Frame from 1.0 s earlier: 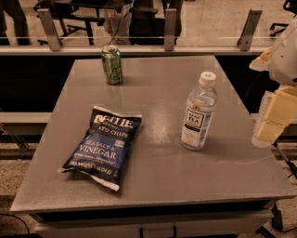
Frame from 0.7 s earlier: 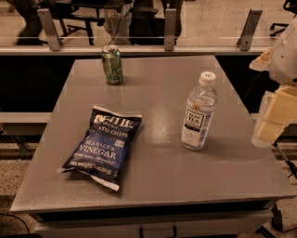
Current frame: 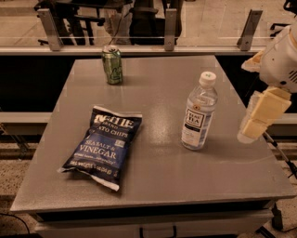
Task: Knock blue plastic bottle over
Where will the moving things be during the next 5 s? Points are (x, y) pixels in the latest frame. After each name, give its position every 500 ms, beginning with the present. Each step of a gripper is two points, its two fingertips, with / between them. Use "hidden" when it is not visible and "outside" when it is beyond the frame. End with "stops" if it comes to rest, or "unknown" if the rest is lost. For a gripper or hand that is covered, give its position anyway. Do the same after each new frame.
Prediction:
clear plastic bottle with white cap: (199, 113) (199, 113) (199, 113) (199, 113) (199, 113) (199, 112) (198, 108) (200, 104) (203, 101) (209, 112) (214, 122)
robot gripper with yellow fingers: (244, 139)/(243, 67) (231, 139)/(234, 71) (219, 141)/(224, 78) (206, 145)/(216, 84) (196, 143)/(210, 86) (193, 134)/(207, 88) (190, 119)/(200, 93) (192, 115)/(200, 91) (195, 112)/(200, 90) (202, 123)/(203, 101) (208, 134)/(209, 112)

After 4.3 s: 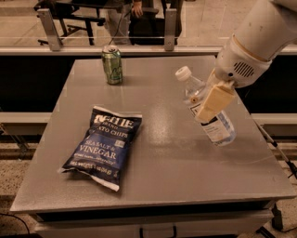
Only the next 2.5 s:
clear plastic bottle with white cap: (207, 109) (213, 119) (218, 129) (221, 136) (220, 137) (220, 138)
robot gripper with yellow fingers: (200, 119)/(201, 98) (206, 130)/(207, 108) (212, 141)/(212, 118) (217, 148)/(216, 126) (216, 150)/(215, 127) (216, 151)/(215, 128)

